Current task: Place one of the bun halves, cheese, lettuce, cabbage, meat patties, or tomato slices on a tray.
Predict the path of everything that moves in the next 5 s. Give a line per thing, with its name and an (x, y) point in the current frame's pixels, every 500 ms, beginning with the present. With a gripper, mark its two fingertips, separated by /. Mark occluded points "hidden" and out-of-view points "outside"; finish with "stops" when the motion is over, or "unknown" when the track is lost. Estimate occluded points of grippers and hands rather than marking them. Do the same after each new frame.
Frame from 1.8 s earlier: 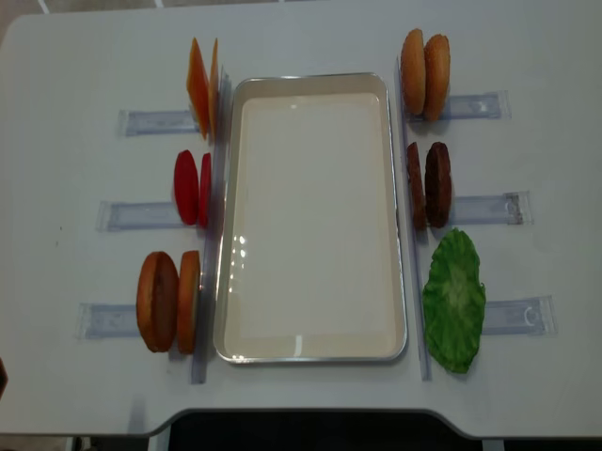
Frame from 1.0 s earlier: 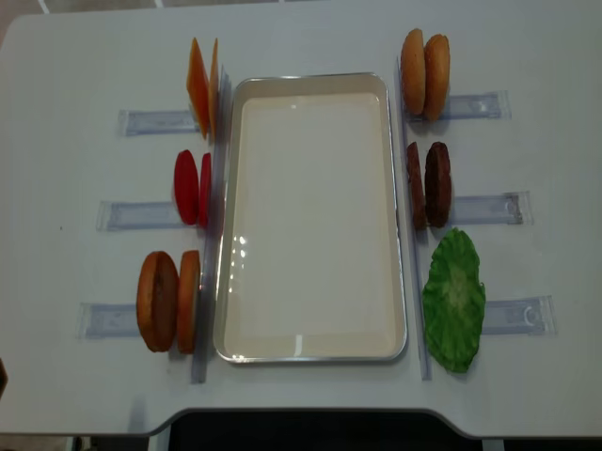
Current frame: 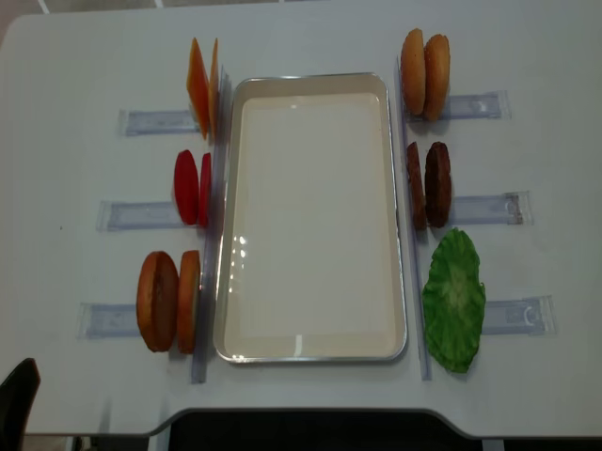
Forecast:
black robot gripper: (31, 359)/(0, 359) (36, 337)/(0, 340) (40, 315)/(0, 321) (46, 291)/(0, 298) (55, 260)/(0, 264) (84, 244)/(22, 247) (128, 245)/(65, 249) (175, 266)/(113, 269) (197, 287)/(138, 287) (214, 288)/(156, 290) (218, 292)/(161, 293)

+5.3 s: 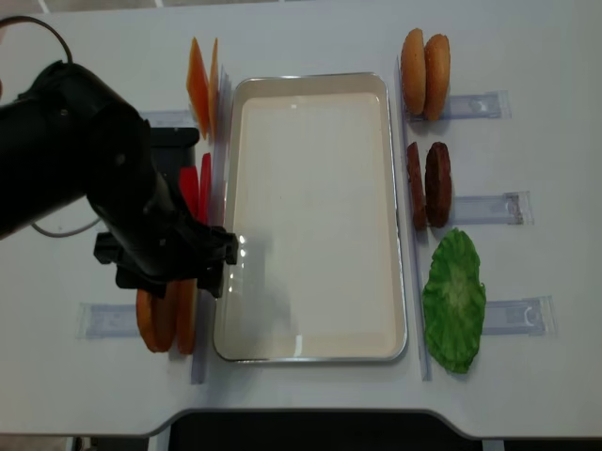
bun half with pale cut face: (189, 302) (189, 302) (180, 307) (178, 302) (227, 272) (288, 248) (314, 244) (327, 246) (328, 249) (321, 260) (316, 269)
black robot gripper: (217, 297)/(161, 297) (209, 299)/(170, 299) (185, 308)/(161, 305) (179, 303)/(158, 299) (225, 271)/(204, 269) (283, 249)/(265, 250) (307, 247)/(291, 249) (319, 248)/(304, 251) (319, 251)/(301, 254) (306, 260)/(275, 265) (282, 268)/(241, 271)

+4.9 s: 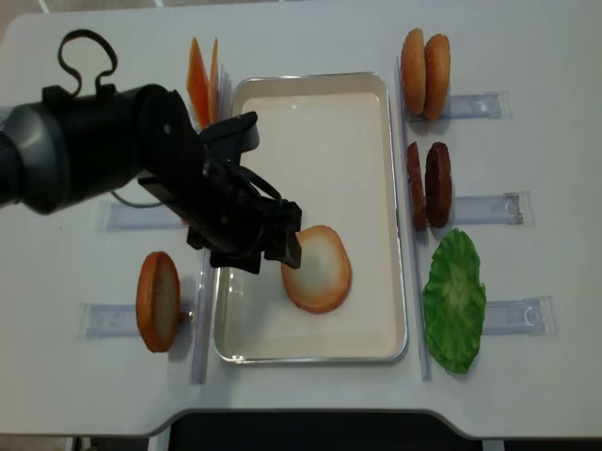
black robot gripper: (296, 267)/(256, 272) (238, 270)/(193, 266) (161, 249)/(107, 243) (70, 216)/(19, 219) (32, 219)/(0, 222) outside outside (34, 367)/(0, 367) (32, 364)/(0, 364) (31, 364)/(0, 364) (27, 363)/(0, 363)

